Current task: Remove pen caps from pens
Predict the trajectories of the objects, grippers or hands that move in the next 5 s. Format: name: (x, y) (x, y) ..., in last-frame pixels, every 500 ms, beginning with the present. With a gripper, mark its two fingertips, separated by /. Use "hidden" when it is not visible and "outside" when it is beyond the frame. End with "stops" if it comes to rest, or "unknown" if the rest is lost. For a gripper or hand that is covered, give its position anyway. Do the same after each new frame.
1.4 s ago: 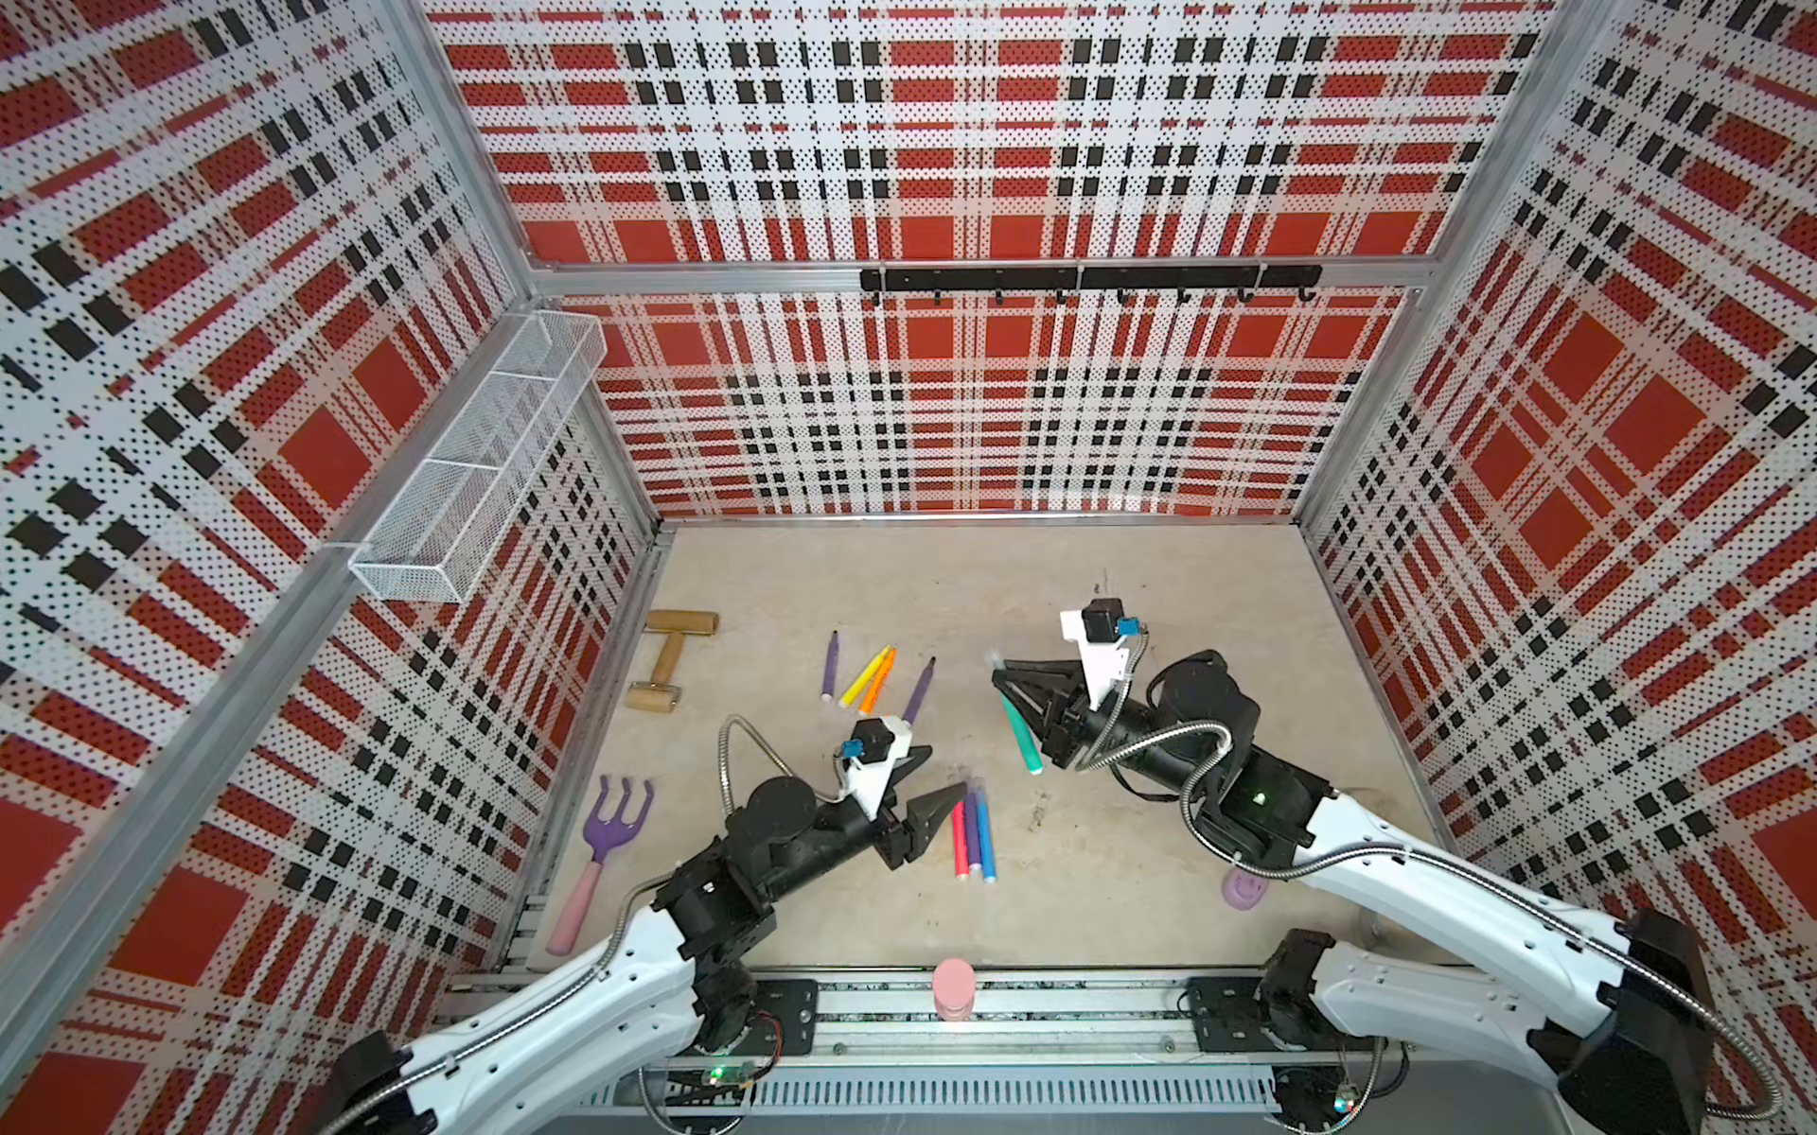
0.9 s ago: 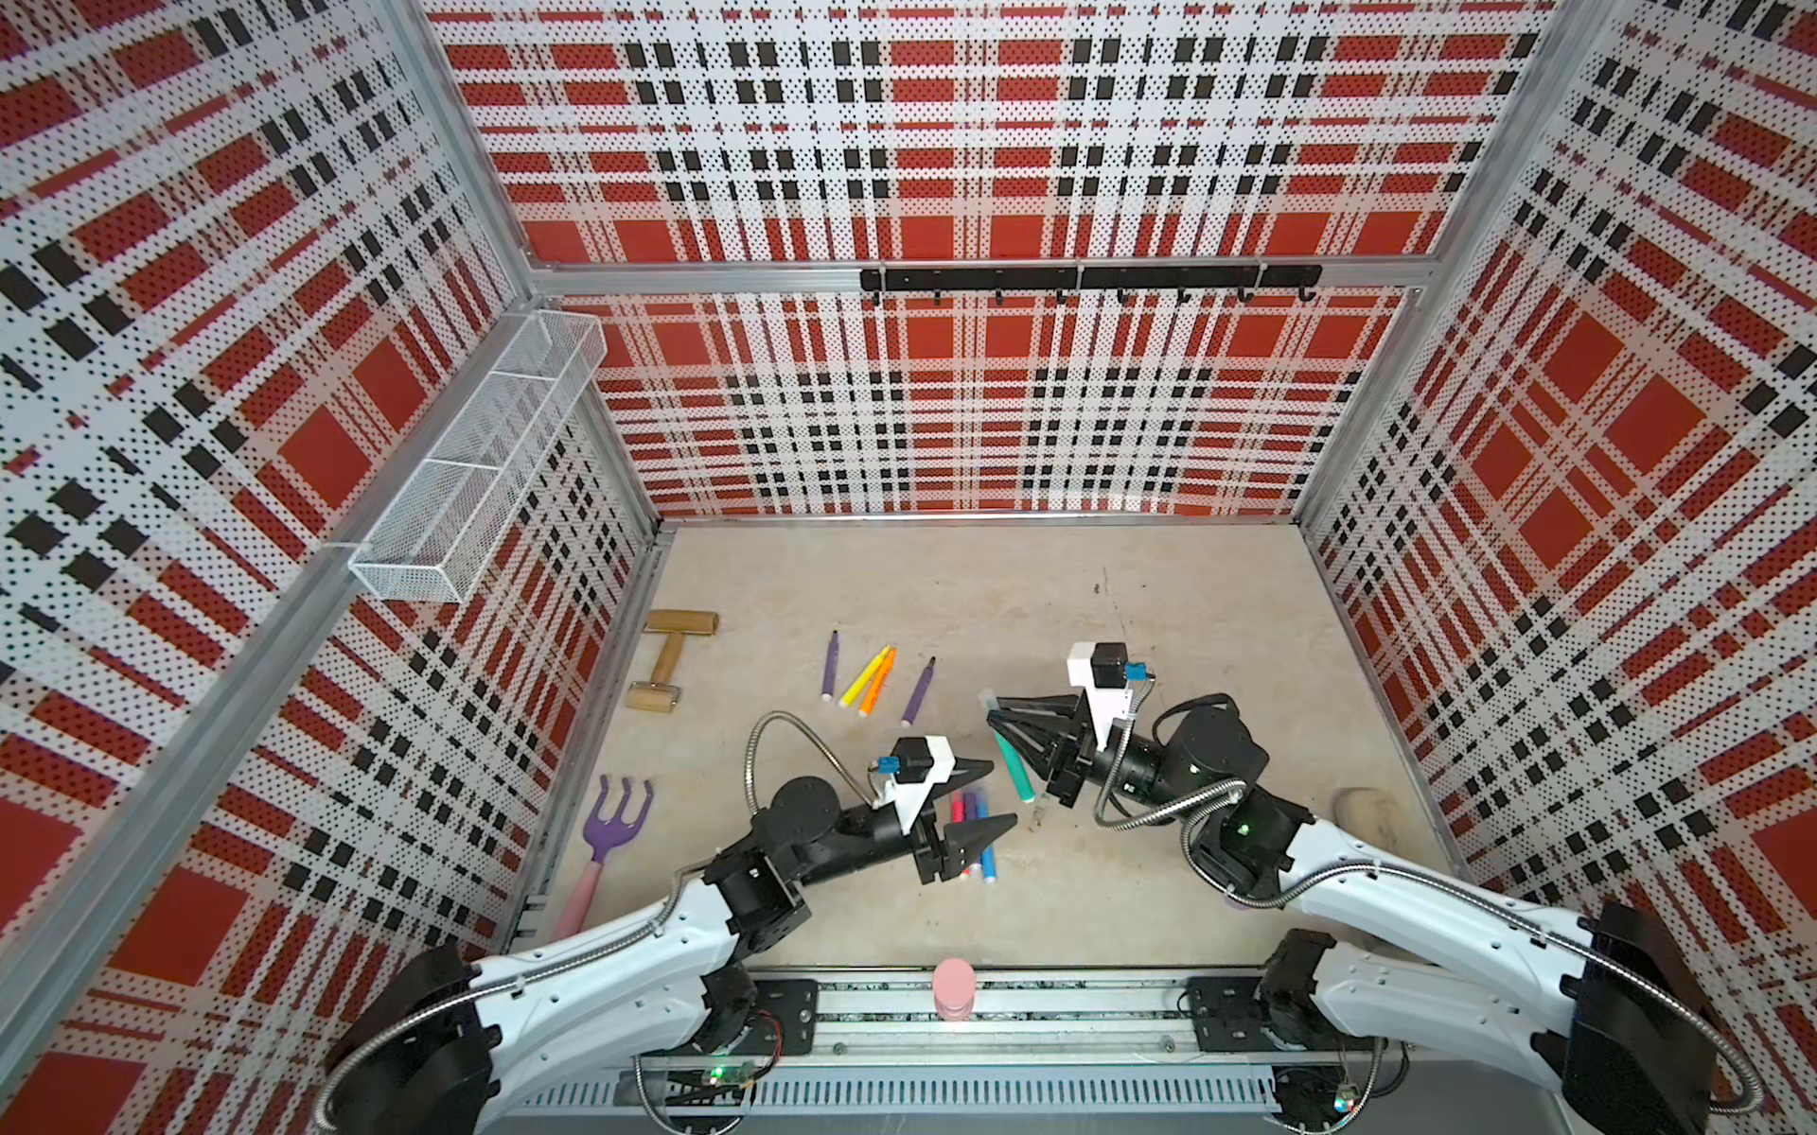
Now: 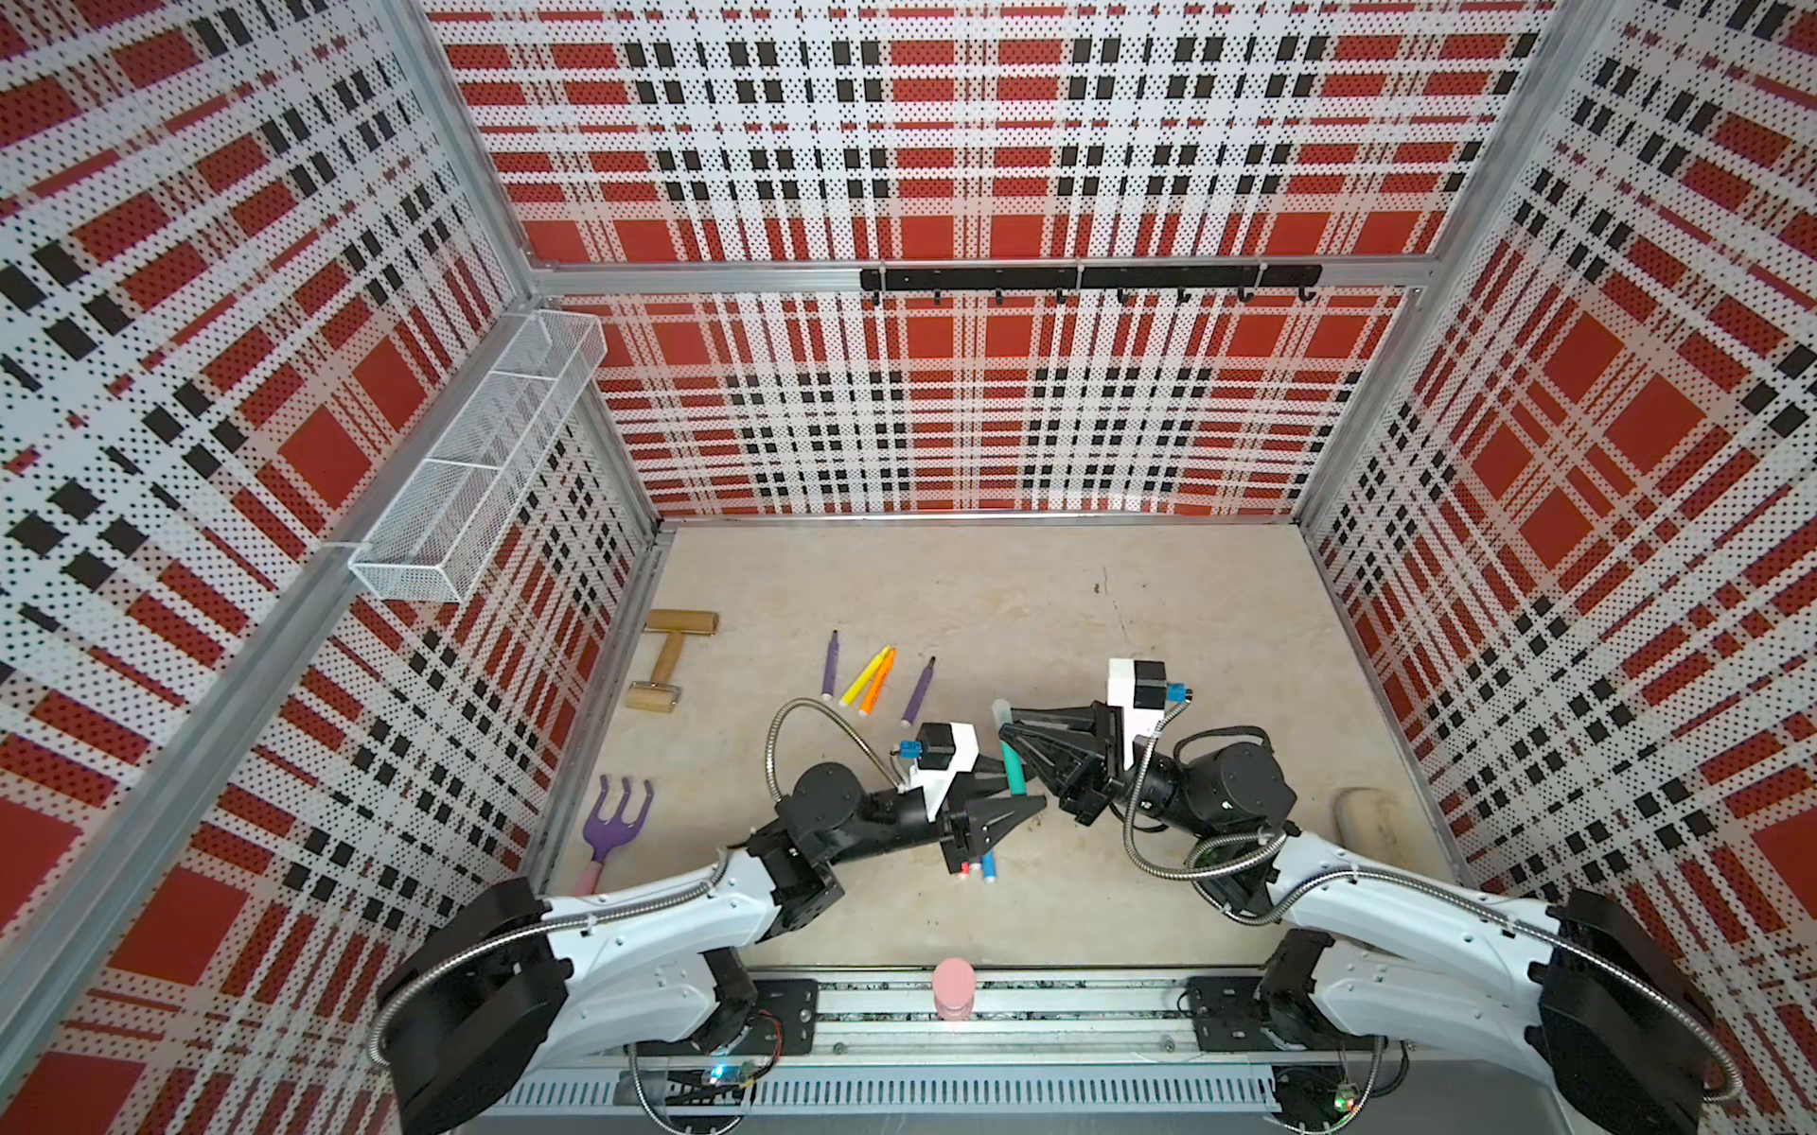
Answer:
green pen: (1011, 758) (1015, 761) (1018, 765) (1022, 769) (1021, 770) (1020, 771) (1021, 766) (1028, 760) (1042, 749) (1068, 810) (1079, 848)
clear cap of green pen: (1002, 712) (1010, 717) (1017, 722) (1025, 726) (1027, 725) (1029, 724) (1032, 720) (1039, 712) (1052, 699) (1115, 600) (1255, 539)
robot's left gripper: (1035, 772)/(1044, 803) (1033, 774)/(1036, 786) (1027, 773)/(1031, 785) (1035, 776)/(1040, 789) (1034, 776)/(1039, 788) (1033, 773)/(1038, 785) (1032, 771)/(1038, 782) (1034, 766)/(1040, 777) (1050, 759)/(1055, 771) (1073, 758)/(1077, 769) (1078, 871)/(1081, 882)
robot's right gripper: (1001, 729)/(1003, 720) (1014, 738)/(1016, 728) (1006, 723)/(1024, 681) (1011, 698)/(1036, 661) (1009, 720)/(1027, 682) (1016, 723)/(1021, 712) (1019, 716)/(1023, 707) (1027, 702)/(1031, 694) (1049, 689)/(1055, 681) (1046, 670)/(1052, 662) (1261, 514)/(1271, 505)

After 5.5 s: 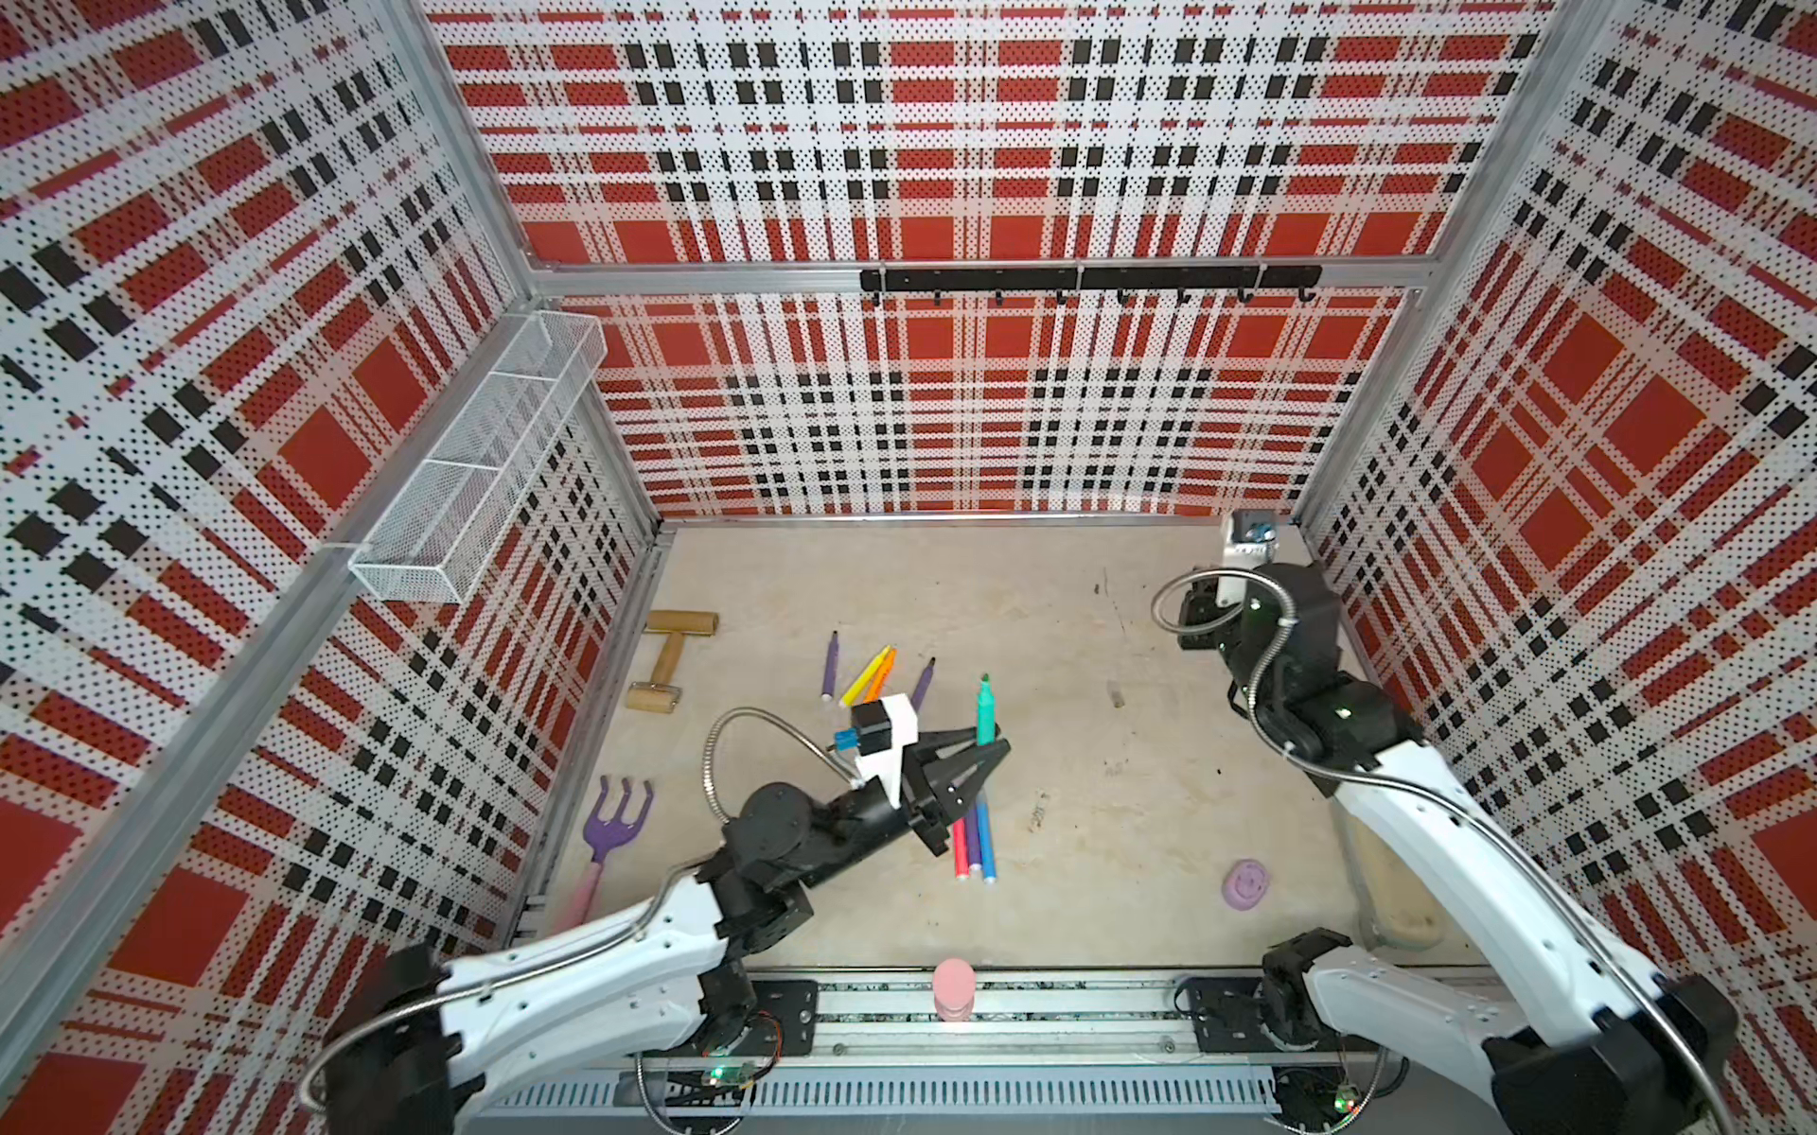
green pen: (985, 715) (931, 699) (920, 697) (920, 700) (926, 690) (907, 681) hidden hidden hidden hidden (906, 690)
robot's left gripper: (997, 728)/(1004, 740) (925, 713)/(935, 720) (920, 718)/(930, 725) (919, 721)/(930, 729) (925, 712)/(935, 718) (889, 702)/(900, 704) (889, 696)/(899, 699) (901, 691)/(914, 695) (891, 697)/(912, 703) (869, 677)/(903, 683) (850, 648)/(894, 655)
robot's right gripper: (1196, 572)/(1208, 572) (1188, 663)/(1197, 664) (1190, 673)/(1198, 673) (1184, 675)/(1202, 674) (1182, 658)/(1209, 659) (1131, 630)/(1165, 625) (1056, 717)/(1083, 706) (993, 792)/(1022, 776) (975, 801)/(1009, 783) (976, 813)/(1007, 795) (974, 810)/(996, 798)

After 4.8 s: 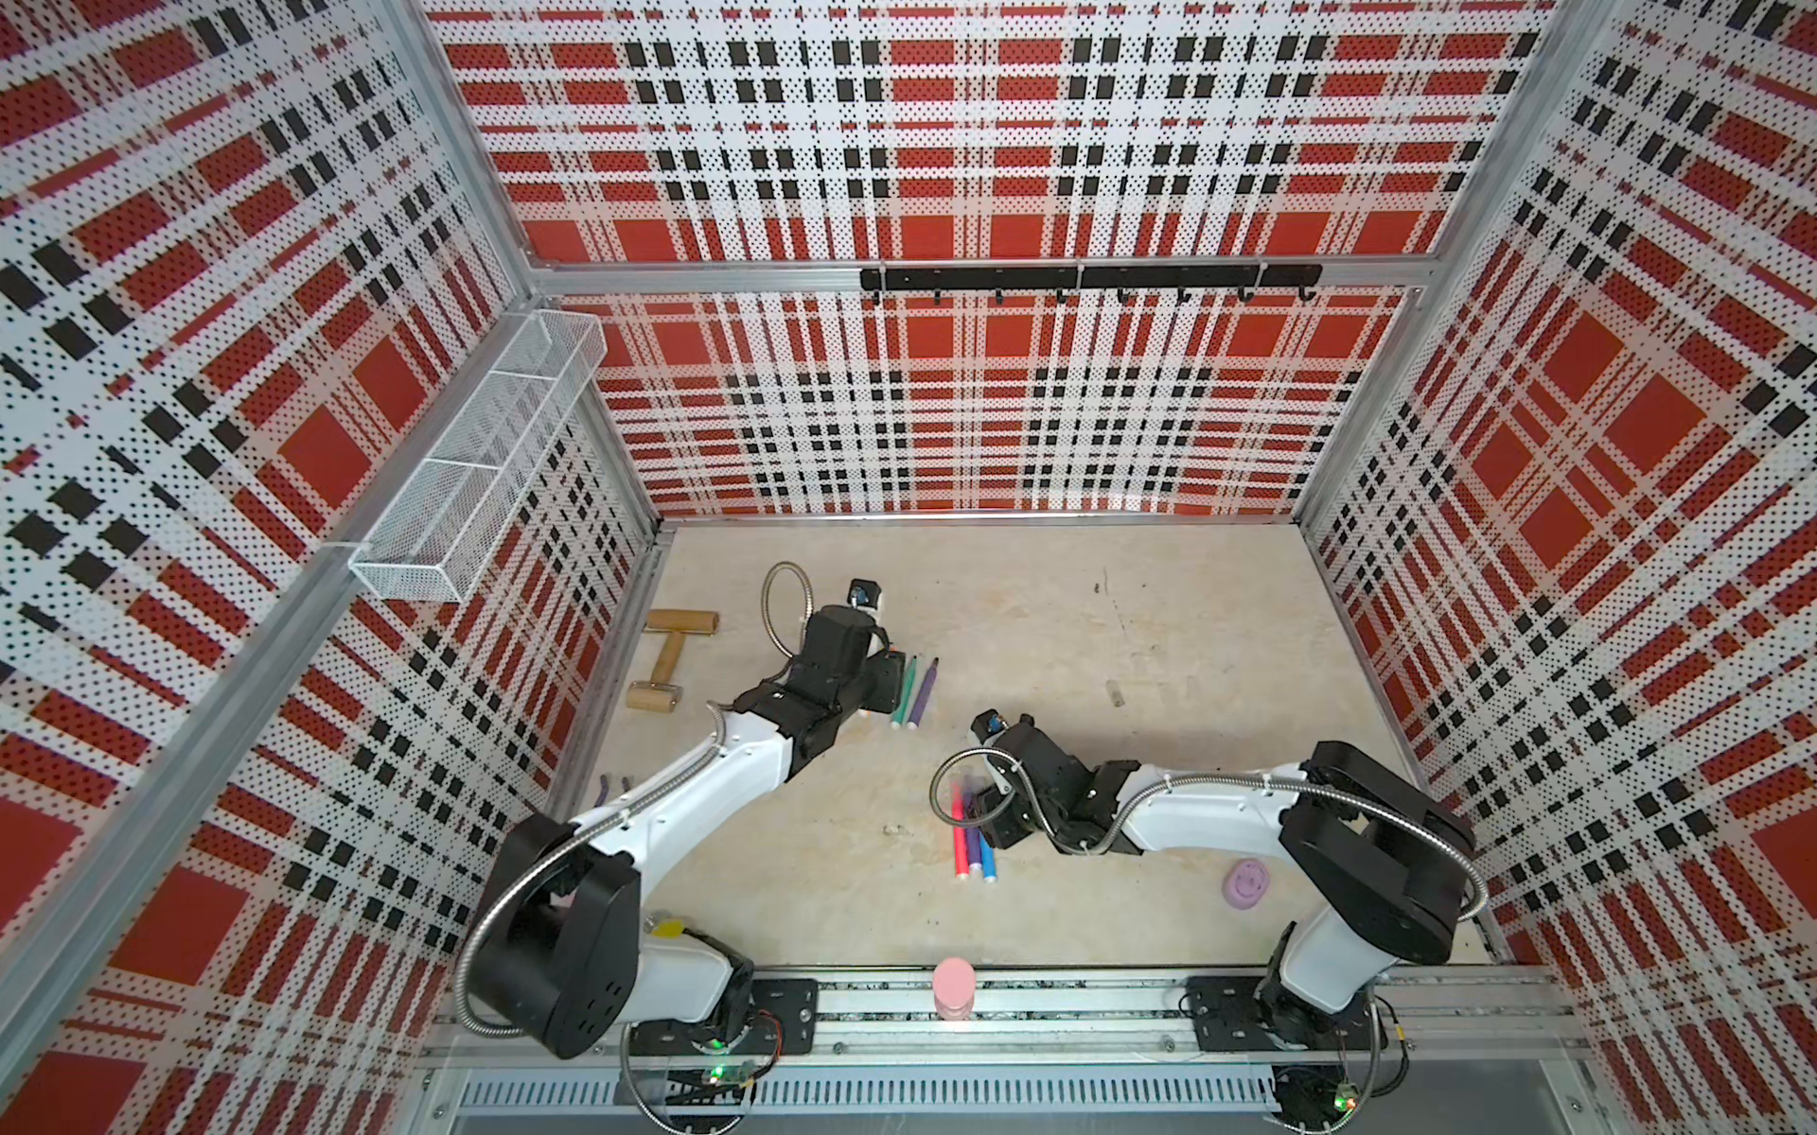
blue pen: (985, 831) (991, 831) (1000, 830) (1014, 808) (1032, 725) (1019, 720) (1032, 716) (1042, 721) (1049, 718) (1027, 702) (1015, 697)
clear cap of blue pen: (980, 789) (984, 789) hidden hidden (1008, 675) (1001, 671) (1021, 669) (1036, 675) (1053, 673) (1035, 662) (1027, 660)
robot's left gripper: (859, 655)/(901, 662) (851, 648)/(895, 655) (853, 648)/(898, 656) (852, 658)/(902, 669) (884, 700)/(927, 721) (988, 725)/(1012, 771) (1029, 735)/(1047, 785) (1053, 719)/(1063, 752) (1061, 732)/(1065, 744) (1036, 702)/(1043, 713) (1015, 723)/(1024, 734)
robot's right gripper: (970, 813)/(1000, 797) (979, 804)/(992, 797) (983, 810)/(999, 802) (990, 796)/(997, 792) (1008, 674)/(1016, 669) (998, 685)/(1004, 678) (1020, 684)/(1026, 676) (1030, 693)/(1035, 685) (1052, 689)/(1057, 681) (1033, 691)/(1062, 654) (1015, 687)/(1050, 648)

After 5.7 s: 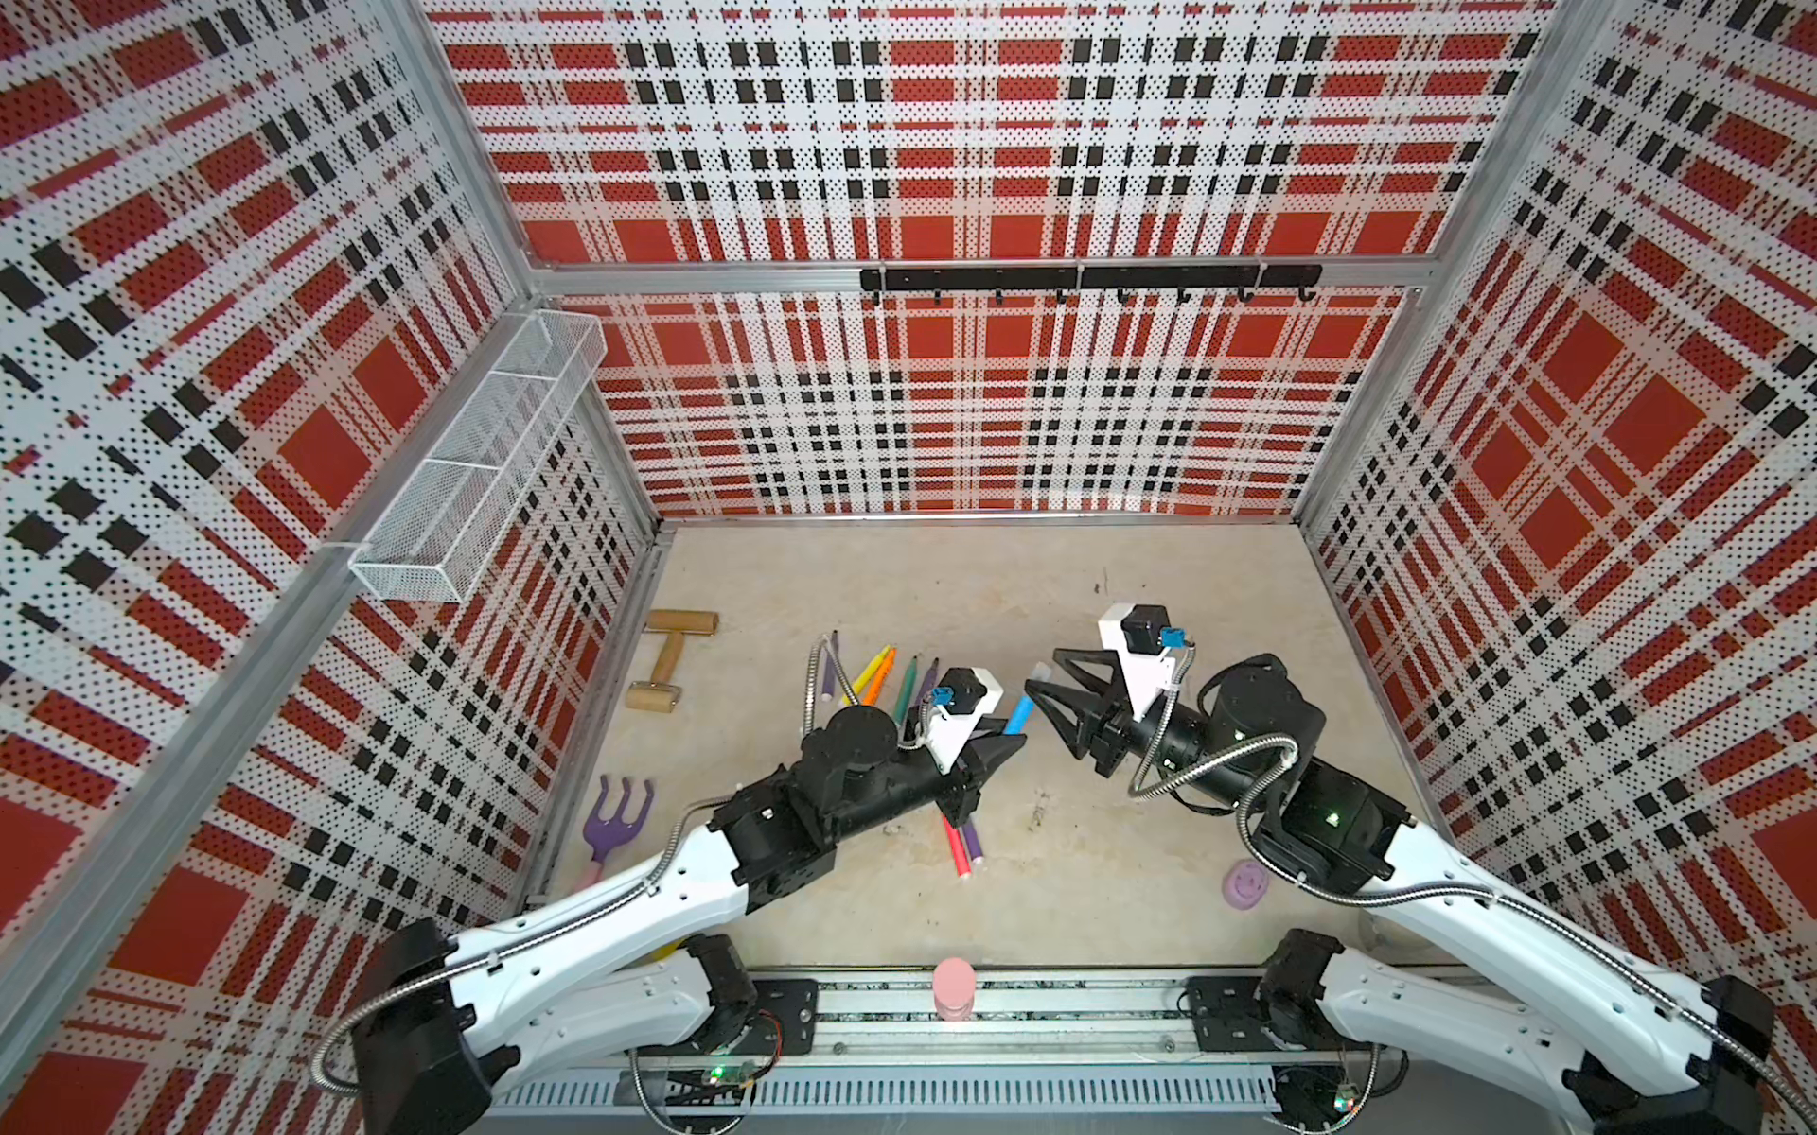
blue pen: (1019, 715) (1019, 715) (1019, 715) (1026, 715) (1043, 737) (1064, 775) (1053, 778) (997, 730) (952, 702) (937, 704) (931, 699)
clear cap of blue pen: (1036, 675) (1038, 673) (1037, 672) (1043, 669) (1078, 636) (1128, 584) (1158, 553) hidden hidden hidden hidden
robot's left gripper: (1013, 726)/(1022, 738) (1014, 725)/(1023, 736) (1015, 723)/(1024, 735) (1026, 731)/(1034, 741) (1041, 714)/(1049, 723) (1059, 719)/(1067, 728) (1059, 827)/(1066, 836) (1015, 742)/(1023, 750) (938, 719)/(948, 727) stops
robot's right gripper: (1026, 685)/(1052, 657) (1023, 683)/(1040, 664) (1019, 681)/(1026, 673) (1031, 680)/(1037, 672) (1041, 648)/(1045, 643) (1059, 651)/(1064, 646) (1182, 532)/(1190, 525) (1185, 571)/(1196, 570) (1155, 685)/(1164, 683) (1146, 697)/(1157, 695) (1137, 701)/(1153, 699)

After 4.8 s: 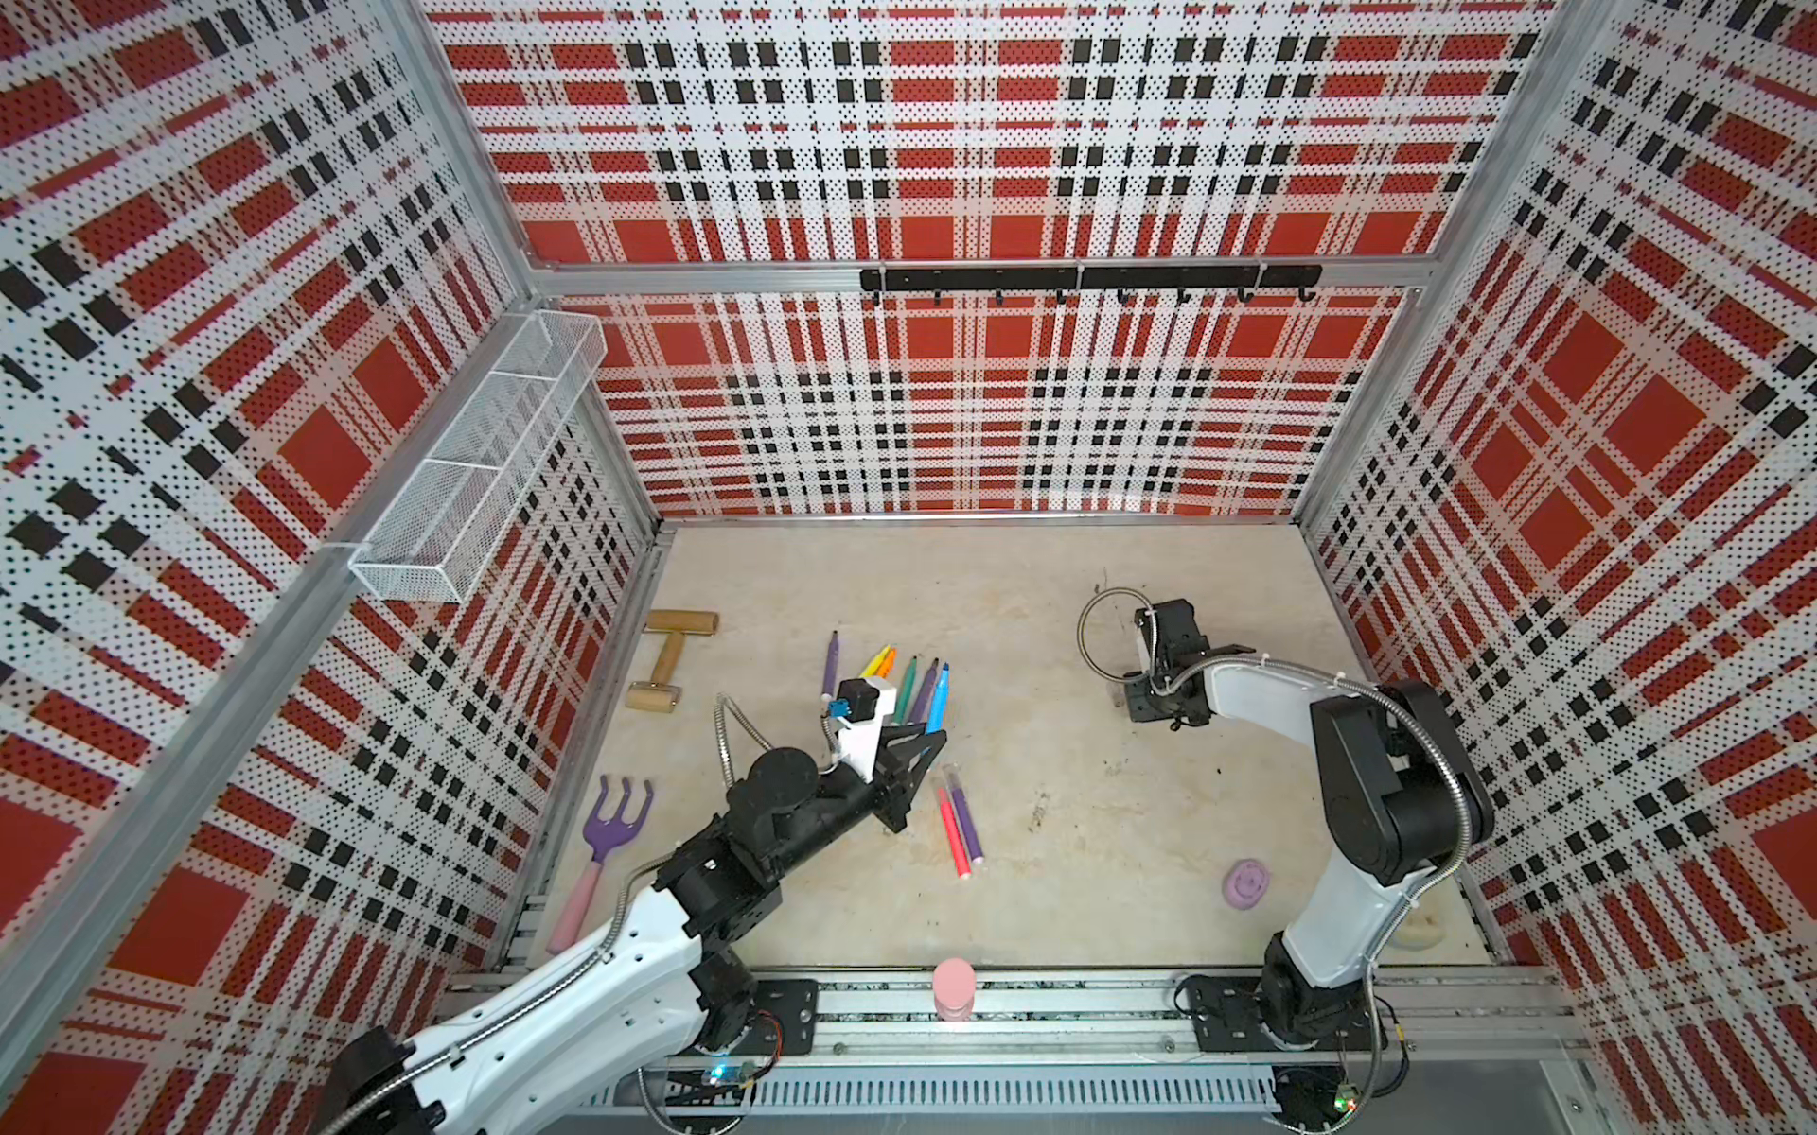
blue pen: (937, 704) (921, 691) (906, 678) hidden hidden hidden (889, 681) hidden hidden hidden hidden
robot's left gripper: (932, 727)/(941, 733) (908, 723)/(919, 728) (890, 707)/(902, 709) (886, 693)/(897, 696) (892, 681)/(902, 683) (888, 682)/(903, 685) (883, 682)/(902, 686) (880, 619)/(914, 629) (890, 632)/(927, 646) stops
robot's right gripper: (1140, 701)/(1156, 698) (1133, 692)/(1153, 689) (1123, 656)/(1155, 650) (1109, 662)/(1141, 654) (1105, 663)/(1137, 655) (1107, 663)/(1139, 655) (1084, 672)/(1116, 662) (1003, 781)/(1035, 764) (967, 802)/(996, 784) (952, 803)/(978, 787) (956, 793)/(965, 787)

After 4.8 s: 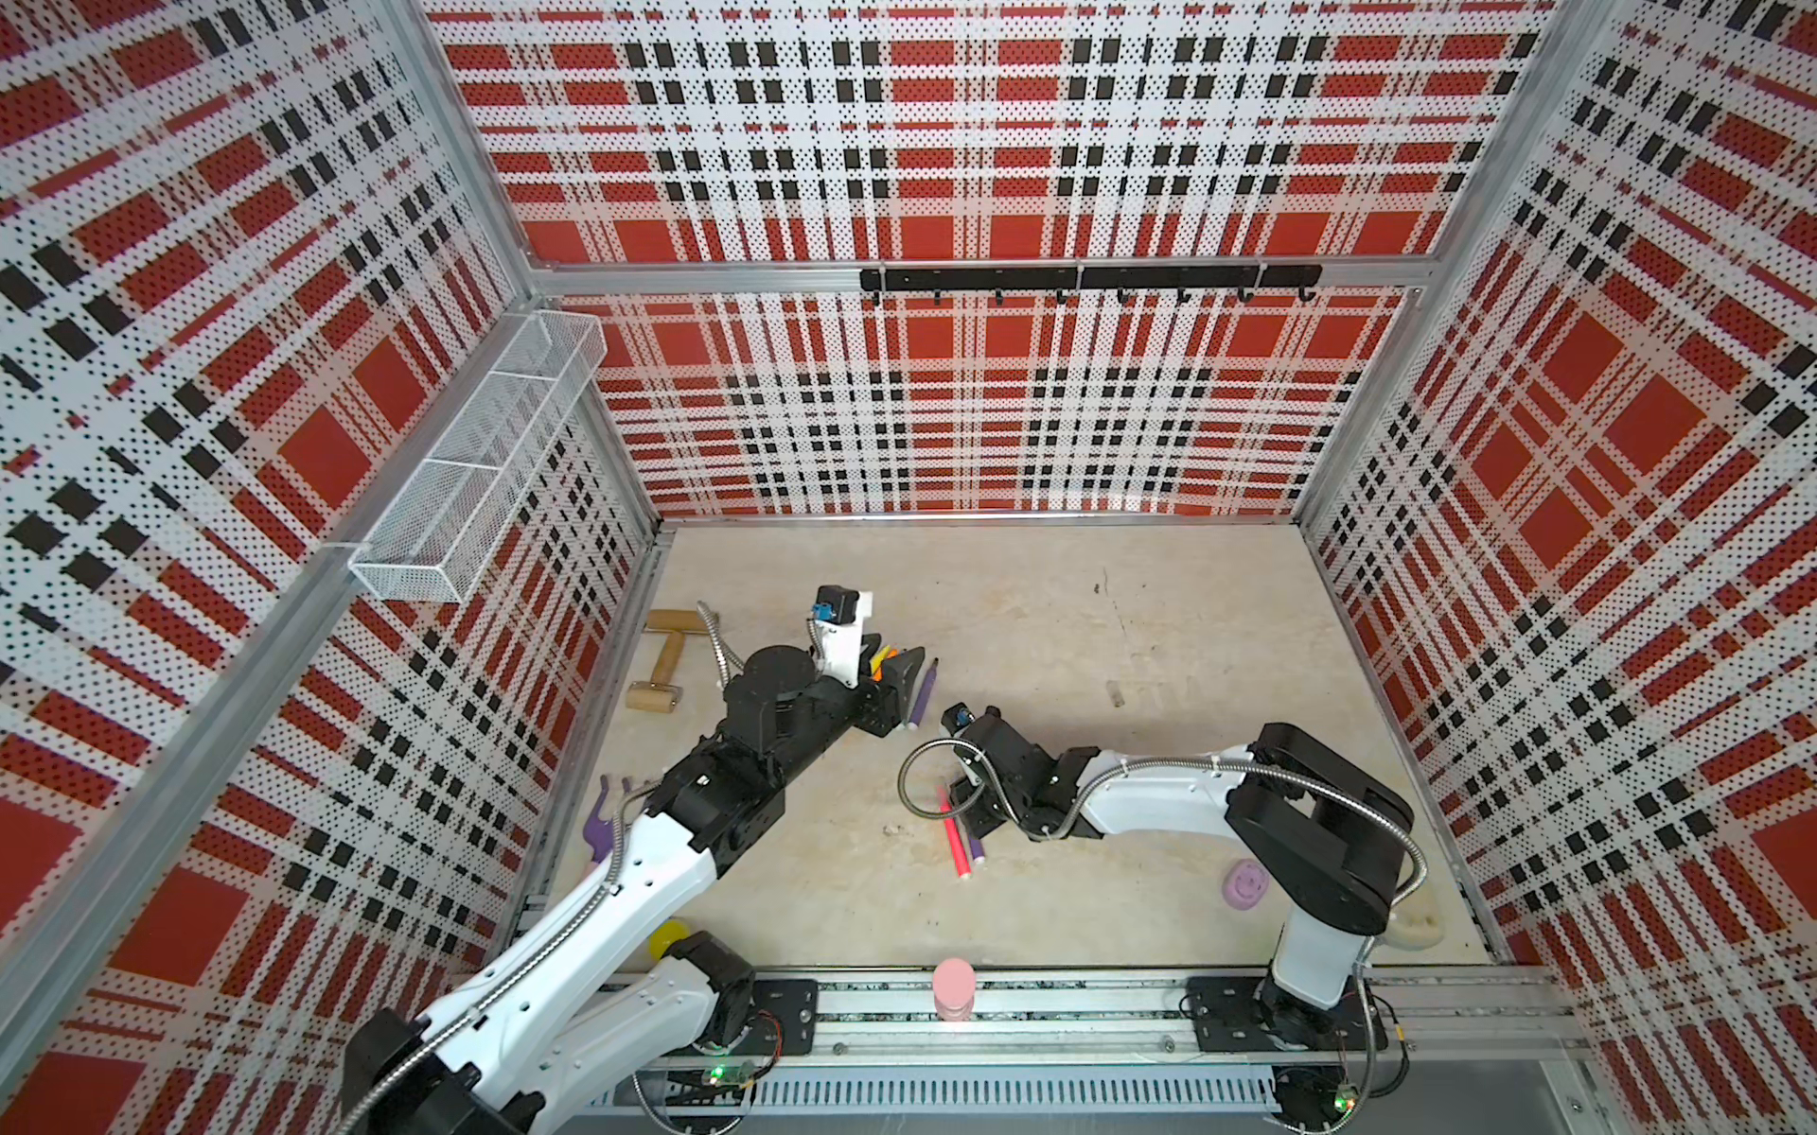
purple pen: (965, 814) (988, 803) (1009, 743) (1020, 705) stops
robot's left gripper: (880, 638)/(922, 652) (869, 652)/(914, 667) (865, 674)/(910, 693) (964, 721)/(986, 765) (995, 725)/(1013, 774) (1007, 709)/(1025, 749) (1024, 718)/(1032, 736) (1026, 723)/(1031, 734) (1013, 727)/(1020, 737) stops
robot's right gripper: (953, 801)/(972, 789) (968, 785)/(976, 780) (1015, 674)/(1021, 669) (1008, 681)/(1011, 673) (1005, 678)/(1007, 671) (1004, 686)/(1005, 678) (1014, 681)/(1016, 673) (1001, 694)/(1009, 664) (999, 671)/(1016, 637) stops

